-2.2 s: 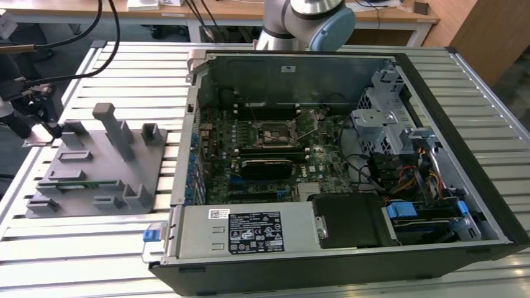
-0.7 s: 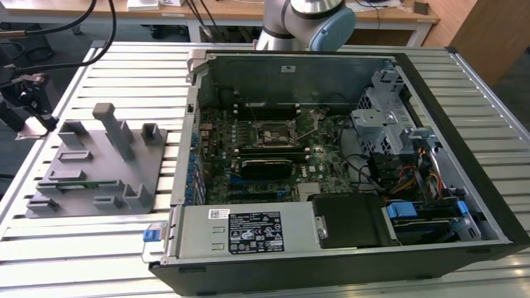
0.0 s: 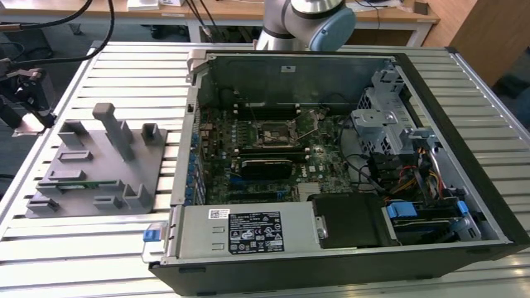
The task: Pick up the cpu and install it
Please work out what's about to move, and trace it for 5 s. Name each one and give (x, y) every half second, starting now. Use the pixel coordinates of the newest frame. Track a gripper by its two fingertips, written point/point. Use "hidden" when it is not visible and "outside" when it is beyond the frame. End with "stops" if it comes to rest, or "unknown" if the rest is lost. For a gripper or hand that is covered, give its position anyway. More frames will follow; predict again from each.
square silver CPU: (29, 125) (27, 123) (24, 120) (22, 118) (18, 113) (15, 109) (12, 105) (10, 101) (6, 96) (3, 92) (1, 87)
gripper: (53, 130)/(26, 131) (51, 128)/(24, 129) (49, 125)/(21, 126) (47, 123)/(19, 123) (44, 118)/(16, 119) (41, 114)/(13, 115) (39, 111)/(10, 112) (37, 108)/(7, 109) (34, 104)/(4, 105) (31, 100)/(1, 101) (28, 95)/outside

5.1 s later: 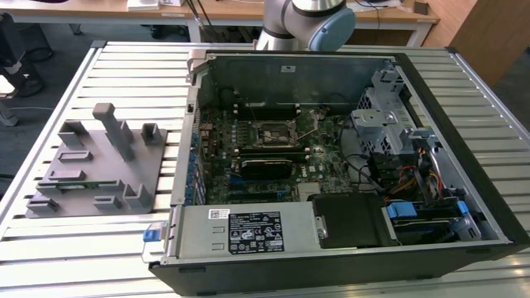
square silver CPU: (1, 86) (1, 83) (0, 80) (0, 77) (0, 76) (1, 75) (1, 73) (3, 73) (6, 73) (9, 73) (12, 73)
gripper: (27, 94)/outside (24, 89)/outside (20, 84)/outside (17, 81)/outside (17, 81)/outside (18, 81)/outside (23, 81)/outside (28, 81)/outside (32, 81)/(0, 82) (37, 81)/(4, 82) (40, 81)/(8, 82)

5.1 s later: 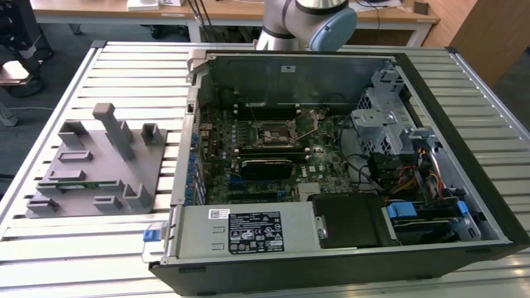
square silver CPU: (12, 73) (16, 73) (20, 73) (25, 73) (30, 73) (35, 73) (39, 73) (45, 74) (49, 74) (54, 74) (59, 74)
gripper: (41, 81)/(9, 82) (45, 81)/(13, 82) (49, 81)/(17, 82) (53, 81)/(21, 82) (58, 81)/(26, 82) (63, 81)/(31, 82) (67, 81)/(35, 82) (72, 81)/(40, 82) (76, 81)/(45, 82) (81, 81)/(50, 82) (86, 81)/(54, 82)

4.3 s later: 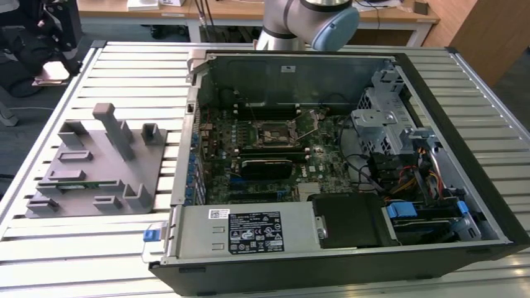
square silver CPU: (52, 74) (57, 74) (62, 74) (68, 74) (74, 74) (79, 74) (86, 74) (93, 74) (99, 74) (106, 74) (111, 74)
gripper: (79, 81)/(48, 82) (84, 81)/(53, 82) (88, 81)/(57, 82) (93, 81)/(62, 82) (98, 81)/(67, 82) (104, 81)/(73, 82) (110, 81)/(79, 82) (116, 81)/(85, 82) (122, 81)/(91, 82) (127, 81)/(97, 82) (133, 81)/(103, 82)

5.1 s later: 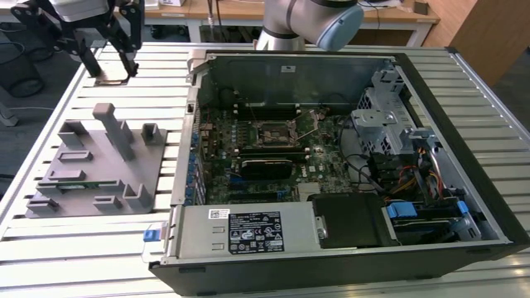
square silver CPU: (113, 74) (119, 74) (126, 74) (132, 74) (137, 74) (142, 74) (147, 74) (151, 74) (155, 74) (161, 74) (166, 74)
gripper: (135, 81)/(104, 82) (141, 81)/(111, 82) (148, 81)/(118, 82) (153, 81)/(123, 82) (158, 81)/(128, 82) (162, 81)/(132, 82) (166, 81)/(136, 82) (170, 81)/(140, 82) (176, 81)/(146, 82) (181, 81)/(152, 82) (186, 81)/(157, 82)

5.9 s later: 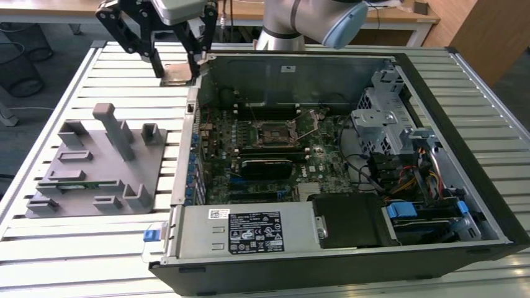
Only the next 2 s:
square silver CPU: (176, 74) (183, 74) (189, 74) (196, 75) (202, 75)
gripper: (195, 82)/(166, 83) (201, 82)/(172, 83) (208, 82)/(179, 83) (213, 82)/(184, 83) (220, 82)/(191, 83)

